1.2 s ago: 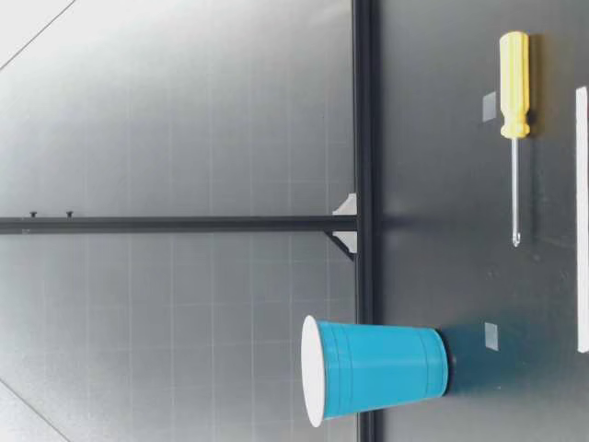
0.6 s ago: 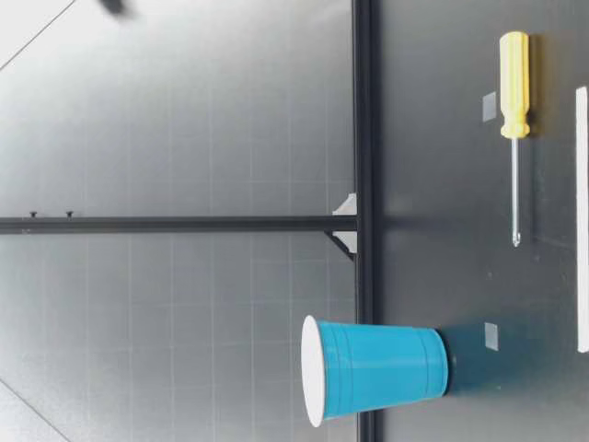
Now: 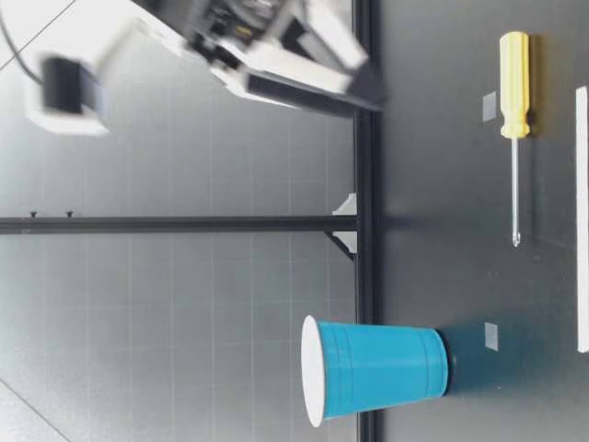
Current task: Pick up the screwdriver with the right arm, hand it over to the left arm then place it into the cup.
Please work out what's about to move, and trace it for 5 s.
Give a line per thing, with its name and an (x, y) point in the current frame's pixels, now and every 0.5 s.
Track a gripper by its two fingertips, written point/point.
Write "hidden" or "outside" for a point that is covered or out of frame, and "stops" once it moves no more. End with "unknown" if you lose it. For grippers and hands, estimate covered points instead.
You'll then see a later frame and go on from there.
yellow-handled screwdriver: (515, 127) (515, 127) (515, 127) (514, 126) (437, 156) (283, 233) (172, 296) (150, 312) (129, 328) (128, 337) (149, 366)
right gripper: (385, 99)/(366, 114) (447, 108)/(427, 117) (509, 116)/(487, 120) (533, 119)/(516, 120) (451, 154)/(440, 154) (293, 239)/(291, 234) (179, 306)/(187, 297) (157, 323)/(167, 313) (136, 340)/(147, 329) (125, 340)/(144, 326) (71, 284)/(106, 273)
left gripper: outside outside outside outside outside outside (73, 392)/(49, 413) (57, 362)/(50, 372) (42, 333)/(51, 331) (43, 333)/(56, 329) (77, 362)/(87, 359)

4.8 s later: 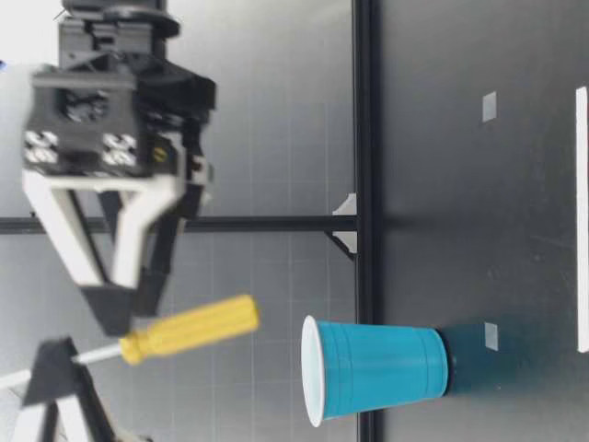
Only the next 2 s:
yellow-handled screwdriver: (134, 346) (172, 397) (245, 395) (317, 394) (361, 393)
right gripper: (116, 335)/(145, 317) (3, 206)/(47, 208) (2, 203)/(44, 206) (1, 200)/(41, 203) (0, 198)/(39, 202)
left gripper: (50, 342)/(63, 338) (117, 391)/(123, 390) (157, 374)/(163, 374) (198, 357)/(203, 357) (222, 347)/(226, 347)

